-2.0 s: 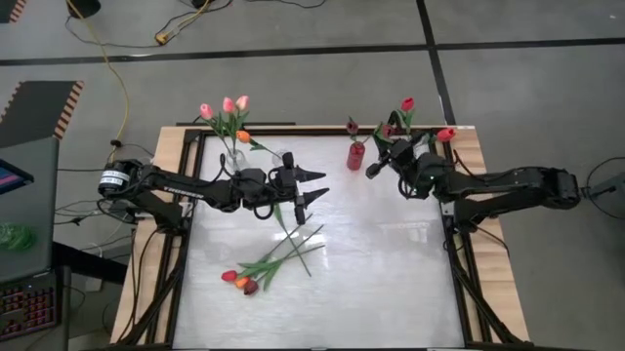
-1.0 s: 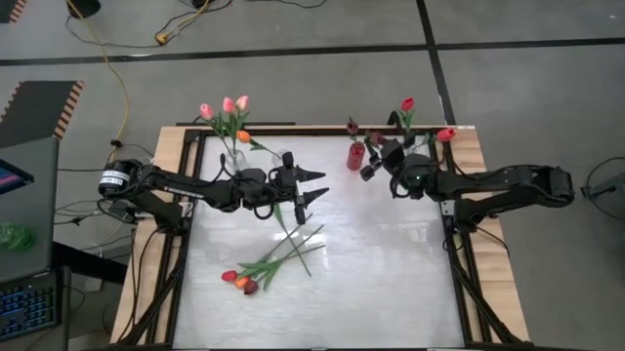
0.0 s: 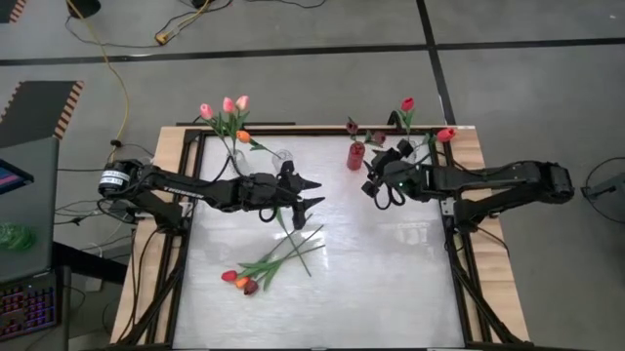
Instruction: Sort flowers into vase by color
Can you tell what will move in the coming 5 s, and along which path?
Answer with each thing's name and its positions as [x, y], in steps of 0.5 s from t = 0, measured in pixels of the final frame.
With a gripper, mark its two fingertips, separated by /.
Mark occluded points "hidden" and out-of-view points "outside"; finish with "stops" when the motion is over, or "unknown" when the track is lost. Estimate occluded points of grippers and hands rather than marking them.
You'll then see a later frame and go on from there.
red tulip: [266, 265] [266, 265] [266, 265] [266, 265] [266, 265] [266, 265] [265, 263] [269, 261] [285, 252] [300, 243] [306, 239]
robot's left gripper: [321, 186]/[324, 197] [311, 202]/[314, 212] [293, 234]/[294, 244] [293, 247]/[294, 258] [297, 253]/[298, 264] [295, 253]/[296, 262] [295, 256]/[295, 258] [298, 254]/[298, 254] [315, 242]/[315, 242] [329, 223]/[329, 223] [332, 219]/[332, 219]
robot's right gripper: [364, 161]/[372, 151] [368, 173]/[375, 163] [364, 183]/[371, 172] [354, 207]/[358, 194] [353, 210]/[356, 197] [353, 210]/[356, 197] [353, 210]/[356, 197] [353, 210]/[356, 197] [353, 216]/[355, 203] [345, 241]/[343, 227] [320, 249]/[317, 239]

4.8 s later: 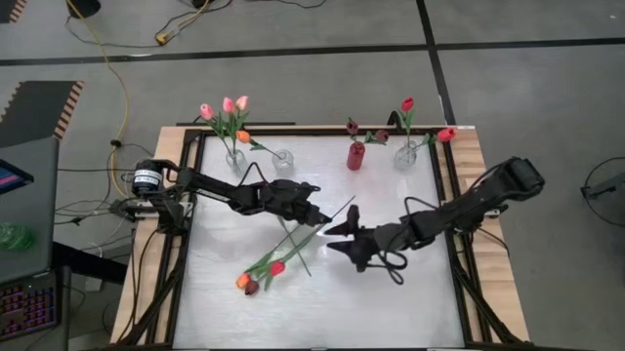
red tulip: [306, 240] [307, 239] [308, 239] [314, 238] [321, 237] [345, 216] [380, 182] [397, 164] [402, 157] [406, 152] [413, 137]
robot's left gripper: [332, 220]/[332, 220] [333, 219]/[333, 219] [334, 218]/[334, 218] [334, 217]/[335, 218] [336, 204]/[338, 209] [337, 200]/[338, 206] [335, 200]/[337, 206] [335, 198]/[337, 205] stops
robot's right gripper: [328, 245]/[326, 233] [312, 242]/[309, 234] [312, 236]/[310, 231] [311, 234]/[311, 233] [321, 237]/[320, 237] [350, 221]/[350, 220] [385, 189]/[385, 188] [415, 157]/[416, 157] [414, 159]/[415, 158] [402, 166]/[403, 166] [414, 146]/[415, 146]

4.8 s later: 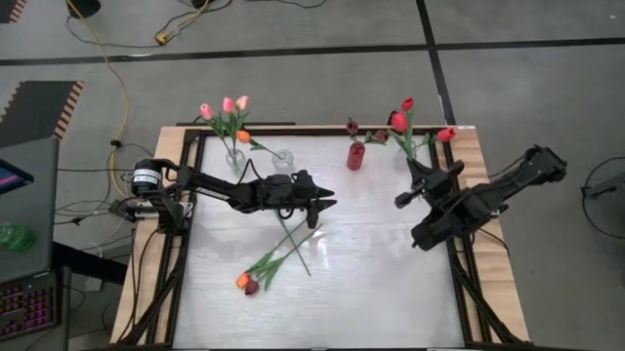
red tulip: [408, 149] [420, 119] [389, 135] [397, 135] [405, 135] [411, 134] [407, 129] [403, 123] [400, 123] [395, 121] [394, 120]
red tulip: [429, 142] [429, 142] [429, 142] [427, 142] [425, 141] [423, 140] [420, 136] [417, 132] [413, 131] stops
robot's right gripper: [408, 157]/[409, 157] [426, 133]/[427, 133] [392, 141]/[392, 140] [412, 138]/[413, 137] [414, 136]/[414, 135] [407, 124]/[408, 123] [397, 122]/[398, 121] [399, 118]/[400, 117] [397, 119]/[397, 118] [391, 117]/[392, 116] [390, 118]/[391, 117]

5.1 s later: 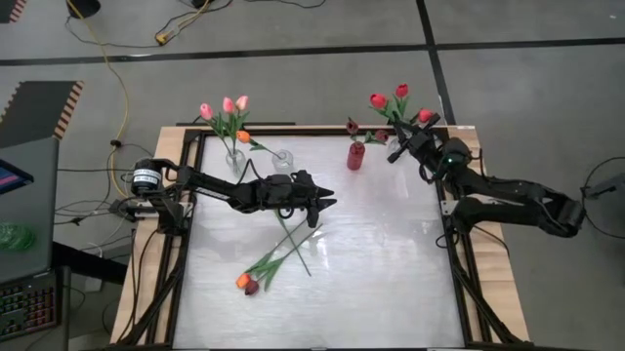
red tulip: [394, 120] [392, 119] [390, 117] [392, 116] [393, 114] [392, 116] [394, 118] [394, 121] [398, 125] [402, 129] [405, 133]
red tulip: [401, 114] [402, 114] [402, 114] [405, 115] [409, 116] stops
red tulip: [411, 129] [404, 128] [398, 127] [398, 127] [401, 127] [403, 129] [405, 128] [405, 128] [407, 133] [410, 138] [412, 144]
robot's right gripper: [390, 118]/[391, 117] [388, 117]/[389, 117] [388, 118]/[389, 117] [392, 117]/[393, 116] [395, 120]/[396, 120] [394, 121]/[396, 120] [397, 121]/[402, 118] [395, 126]/[400, 123] [399, 128]/[405, 126] [403, 134]/[408, 132] [413, 140]/[418, 138]

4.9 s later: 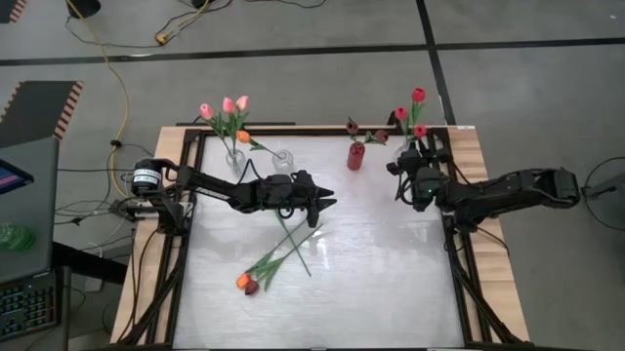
robot's left gripper: [334, 194]/[337, 200] [334, 194]/[337, 200] [334, 194]/[337, 200] [334, 194]/[337, 200] [334, 194]/[337, 200] [334, 194]/[337, 200] [336, 208]/[337, 215] [316, 235]/[319, 241] [297, 239]/[303, 242] [273, 217]/[281, 218] [278, 210]/[285, 210]
robot's right gripper: [413, 139]/[419, 137] [412, 143]/[418, 142] [412, 143]/[418, 141] [408, 142]/[423, 139] [401, 150]/[417, 145] [392, 167]/[408, 159] [375, 192]/[386, 179] [367, 199]/[375, 184] stops

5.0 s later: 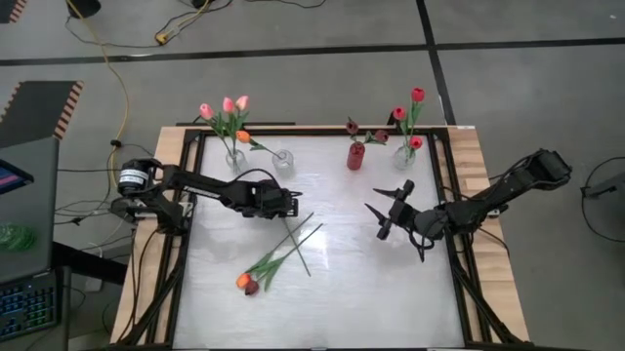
orange tulip: [284, 225] [286, 225] [288, 222] [308, 205] [312, 177] [305, 159] [296, 143] [287, 128] [286, 131] stops
orange tulip: [270, 254] [270, 254] [270, 254] [280, 261] stops
dark burgundy tulip: [277, 263] [277, 263] [277, 263] [291, 263] stops
robot's left gripper: [278, 210]/[285, 210] [279, 214]/[286, 214] [286, 211]/[286, 211] [314, 194]/[314, 194] [319, 169]/[319, 170] [308, 142]/[308, 142] [300, 123]/[300, 123] [294, 119]/[294, 119] [292, 123]/[292, 123] [292, 129]/[292, 129] [287, 126]/[289, 128]

